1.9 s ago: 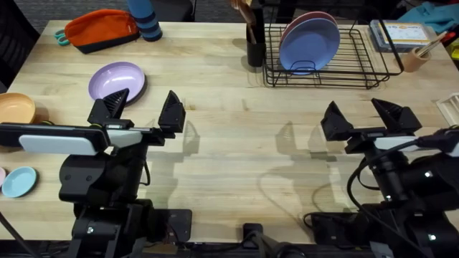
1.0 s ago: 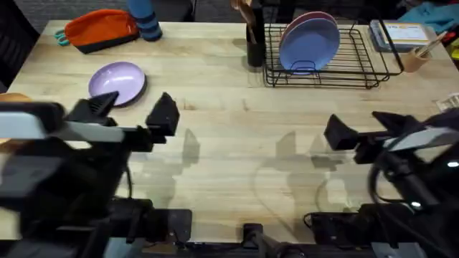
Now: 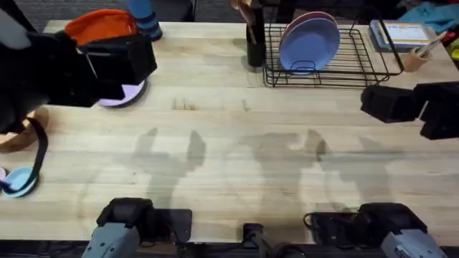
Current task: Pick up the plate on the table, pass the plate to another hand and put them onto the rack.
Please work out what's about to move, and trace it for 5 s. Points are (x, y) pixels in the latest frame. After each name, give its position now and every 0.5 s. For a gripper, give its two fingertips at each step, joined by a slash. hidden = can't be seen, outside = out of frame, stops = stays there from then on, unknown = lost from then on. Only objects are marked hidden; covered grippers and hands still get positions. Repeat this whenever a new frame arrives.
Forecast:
purple plate: (117, 84) (117, 84) (117, 84) (117, 84) (117, 84) (120, 76) (127, 56) (157, 49) (219, 59) (246, 65) (251, 68)
robot's left gripper: (75, 38)/(138, 40) (66, 53)/(115, 40) (31, 63)/(72, 41) (63, 95)/(93, 76) (80, 106)/(106, 89) (85, 103)/(99, 94) (66, 57)/(66, 57) (118, 28)/(118, 28) (185, 37)/(185, 37) (220, 47)/(220, 47) (221, 47)/(221, 47)
robot's right gripper: (369, 86)/(418, 84) (369, 85)/(418, 84) (369, 86)/(418, 84) (369, 86)/(418, 84) (369, 86)/(418, 84) (369, 86)/(418, 84) (369, 86)/(418, 84) (369, 86)/(418, 84) (371, 81)/(416, 89) (368, 70)/(394, 98) (362, 61)/(381, 90)

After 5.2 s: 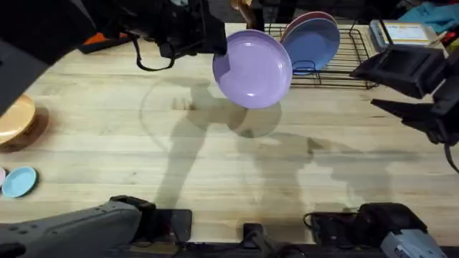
purple plate: (252, 69) (252, 69) (252, 69) (252, 69) (251, 71) (255, 72) (276, 59) (315, 38) (328, 30) (330, 31) (322, 39)
robot's left gripper: (221, 47)/(221, 47) (221, 47)/(221, 47) (221, 47)/(221, 47) (221, 47)/(221, 47) (212, 51)/(230, 44) (205, 54)/(240, 40) (198, 52)/(231, 36) stops
robot's right gripper: (360, 66)/(379, 95) (340, 65)/(360, 93) (272, 63)/(296, 82) (277, 68)/(289, 78) (286, 73)/(286, 73) (288, 70)/(288, 70) (321, 41)/(321, 41) (354, 2)/(354, 2) outside outside (327, 9)/(327, 8)

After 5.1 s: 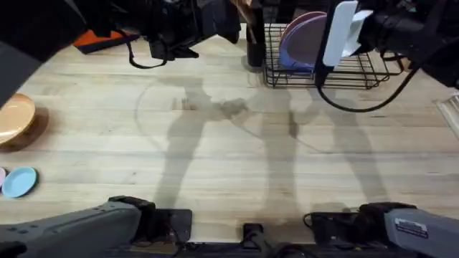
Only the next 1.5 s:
purple plate: (320, 41) (320, 42) (317, 49) (312, 54)
robot's right gripper: (325, 15)/(325, 15) (324, 17)/(324, 17) (318, 26)/(318, 26) (312, 44)/(312, 31)

